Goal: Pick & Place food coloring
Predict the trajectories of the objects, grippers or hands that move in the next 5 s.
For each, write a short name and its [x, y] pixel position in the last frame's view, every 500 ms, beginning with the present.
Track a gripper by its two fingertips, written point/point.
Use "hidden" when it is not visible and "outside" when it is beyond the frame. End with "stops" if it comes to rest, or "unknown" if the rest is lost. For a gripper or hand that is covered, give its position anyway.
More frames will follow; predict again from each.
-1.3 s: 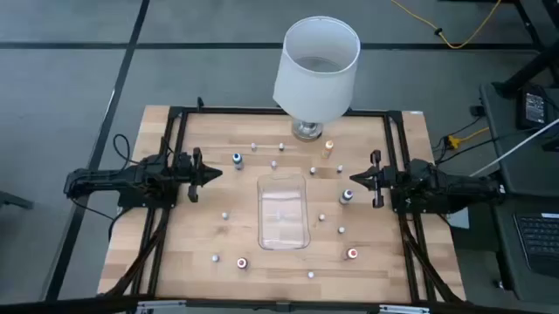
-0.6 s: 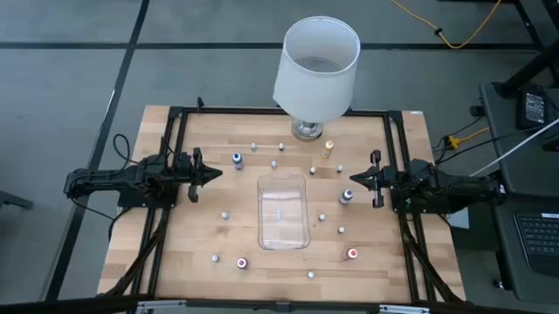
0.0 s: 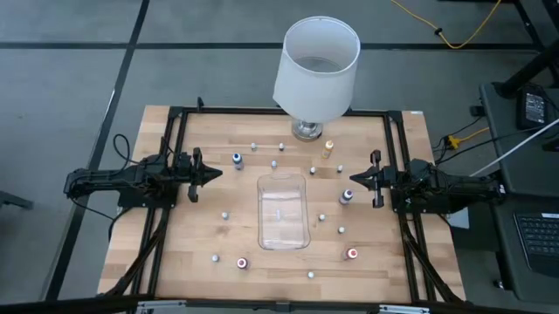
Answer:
robot's left gripper: [223, 173]/[223, 173] [223, 173]/[223, 173] [223, 173]/[223, 173] [223, 173]/[223, 173] [223, 173]/[223, 173] [221, 165]/[221, 165] [206, 165]/[206, 165] [213, 188]/[213, 191] [223, 211]/[228, 221] stops
robot's right gripper: [350, 178]/[350, 177] [350, 178]/[350, 177] [350, 178]/[350, 177] [350, 178]/[350, 177] [350, 177]/[350, 177] [354, 176]/[354, 175] [367, 168]/[367, 167] [378, 163]/[377, 162] [373, 170]/[373, 169] stops

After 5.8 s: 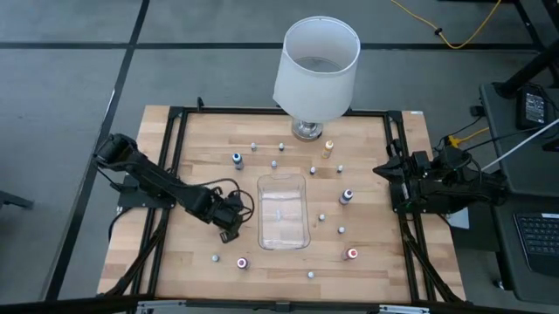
clear plastic container: [283, 211] [283, 211] [283, 211] [283, 211] [283, 211] [284, 210] [290, 207] [297, 209] stops
robot's left gripper: [234, 214]/[235, 217] [227, 186]/[229, 189] [266, 169]/[267, 173] [289, 188]/[289, 192] [283, 199]/[283, 202] [287, 202]/[287, 205] [285, 200]/[285, 205] [293, 197]/[292, 201] [296, 210]/[294, 213] stops

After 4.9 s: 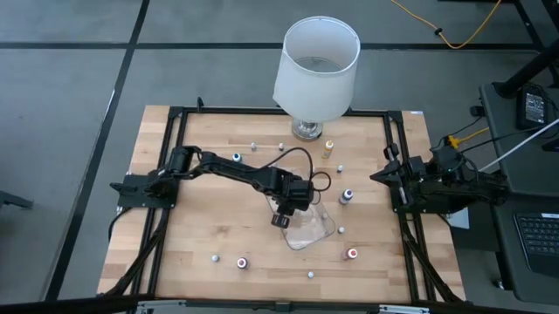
small pale blue cap: [215, 258] [215, 258] [215, 258] hidden [215, 258] hidden hidden hidden hidden [218, 228] [226, 226]
robot's left gripper: [295, 206]/[293, 210] [295, 204]/[293, 211] [298, 186]/[296, 195] [229, 227]/[229, 236] [195, 257]/[200, 265] [212, 253]/[219, 266] [215, 248]/[223, 261] [216, 254]/[221, 262] [217, 257]/[219, 259] [213, 237]/[214, 240] [258, 216]/[259, 219]

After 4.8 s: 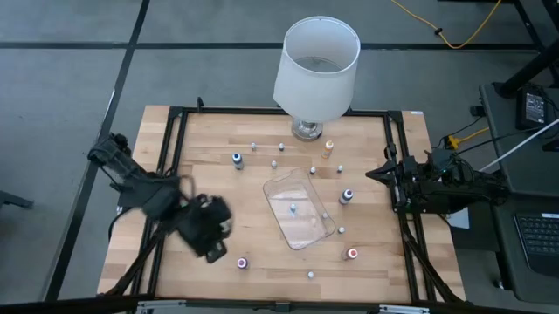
small pale blue cap: [226, 226] hidden hidden hidden hidden hidden hidden hidden hidden hidden [292, 222]
robot's left gripper: [228, 229]/[229, 232] [296, 200]/[296, 203] [308, 217]/[308, 220] [305, 219]/[304, 222] [305, 215]/[305, 221] [307, 208]/[307, 216] [300, 220]/[299, 226] [292, 227]/[290, 232] [281, 225]/[279, 231] [275, 221]/[273, 226] [294, 200]/[293, 207]

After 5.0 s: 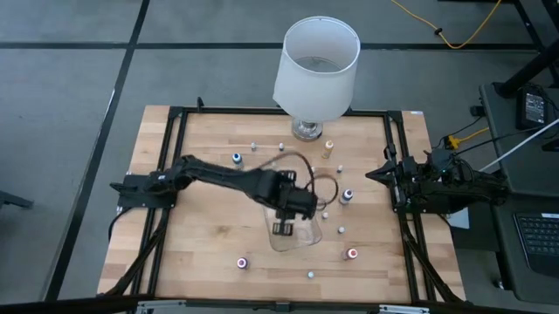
robot's left gripper: [294, 200]/[293, 207] [304, 188]/[305, 195] [259, 170]/[262, 176] [246, 182]/[248, 188] [213, 165]/[212, 173] [208, 162]/[207, 170] stops
robot's right gripper: [365, 176]/[365, 175] [365, 181]/[364, 179] [350, 190]/[348, 185] [340, 194]/[337, 188] [324, 195]/[322, 188] [328, 216]/[327, 200] [326, 221]/[325, 206] [326, 222]/[325, 207] [326, 222]/[325, 207] [326, 219]/[325, 210] [326, 216]/[325, 212]

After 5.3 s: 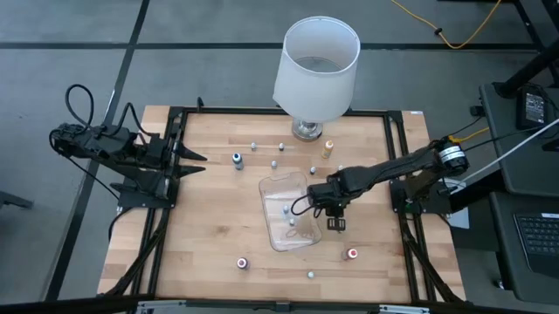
robot's right gripper: [331, 212]/[331, 207] [339, 199]/[339, 193] [316, 193]/[316, 188] [301, 197]/[300, 193] [297, 198]/[296, 194] [296, 204]/[295, 200] [293, 206]/[292, 202] [291, 204]/[291, 199] [293, 205]/[293, 201] [290, 203]/[289, 199] [284, 203]/[283, 199]

